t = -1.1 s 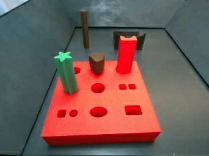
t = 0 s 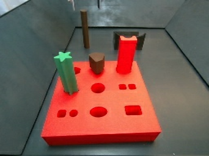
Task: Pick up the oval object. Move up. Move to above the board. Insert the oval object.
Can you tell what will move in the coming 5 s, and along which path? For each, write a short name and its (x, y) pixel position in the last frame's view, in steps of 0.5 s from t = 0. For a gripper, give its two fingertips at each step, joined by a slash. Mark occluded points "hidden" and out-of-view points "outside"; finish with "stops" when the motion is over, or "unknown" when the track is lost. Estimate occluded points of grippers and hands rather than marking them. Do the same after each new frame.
brown oval peg: (85, 29) (85, 29) (86, 29) (88, 27) (87, 22) (85, 17) (81, 6) (84, 2) (93, 0) (95, 0) (86, 2)
gripper: (99, 9)/(77, 11) (99, 21)/(78, 22) (94, 21)/(81, 22) (94, 20)/(84, 21) (94, 20)/(85, 20) (94, 10)/(84, 10) outside outside outside outside outside

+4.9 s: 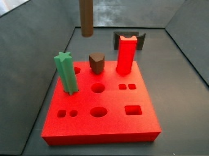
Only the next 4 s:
brown oval peg: (86, 0) (87, 12) (84, 33) (77, 51) (79, 60) (87, 67) (94, 73) (104, 77) (101, 81)
gripper: outside outside (95, 14)/(79, 9) (85, 46)/(76, 35) (90, 59)/(83, 46) (92, 70)/(92, 56) (100, 74)/(102, 60) (106, 79)/(108, 65) (101, 82)/(104, 68)

